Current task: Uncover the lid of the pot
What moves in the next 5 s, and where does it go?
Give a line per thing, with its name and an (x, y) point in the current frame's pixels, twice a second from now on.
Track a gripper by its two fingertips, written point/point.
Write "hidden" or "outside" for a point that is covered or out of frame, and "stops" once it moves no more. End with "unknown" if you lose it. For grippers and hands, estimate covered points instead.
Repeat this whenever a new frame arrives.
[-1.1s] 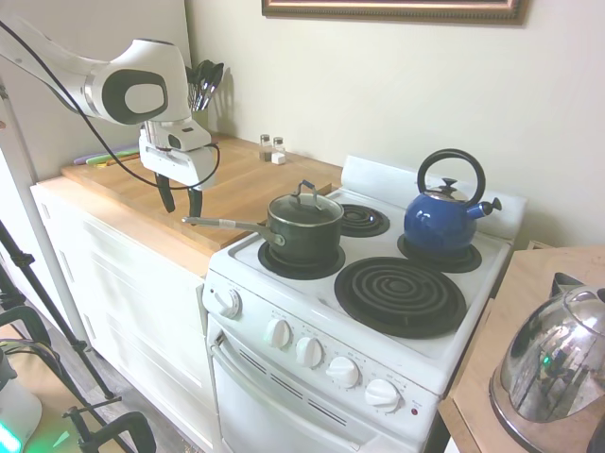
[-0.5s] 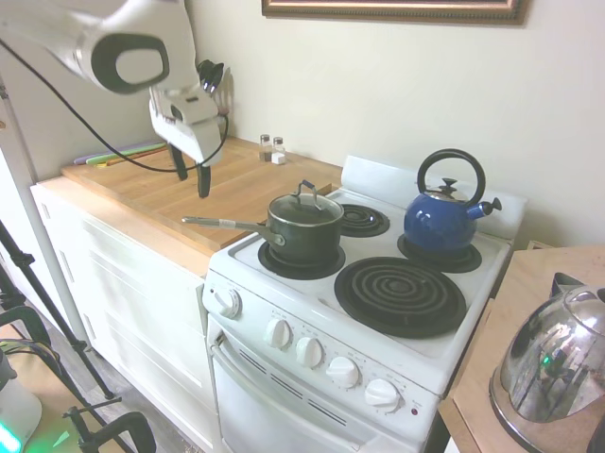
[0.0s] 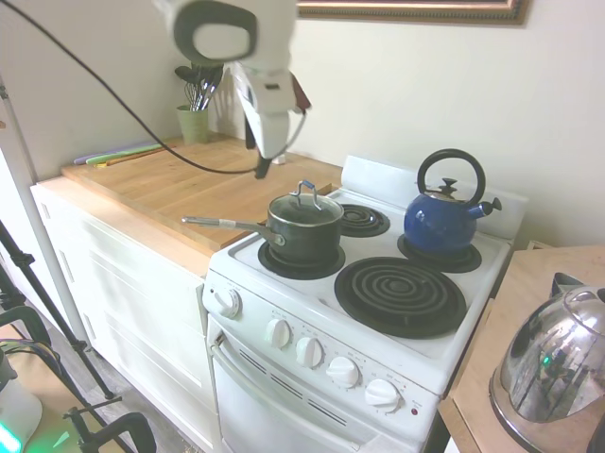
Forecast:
glass pot lid with metal handle: (305, 206) (306, 206) (306, 206) (308, 204) (309, 195) (284, 179) (258, 162) (239, 152) (244, 169) (249, 186) (249, 188)
robot gripper: (251, 148)/(260, 177) (280, 168)/(285, 187) (310, 189)/(309, 196) (312, 189)/(311, 194) (312, 178)/(311, 183) (286, 162)/(287, 167) (261, 146)/(262, 150) (241, 137)/(244, 140) (245, 155)/(247, 158) (249, 172)/(251, 175) (247, 171)/(251, 173)

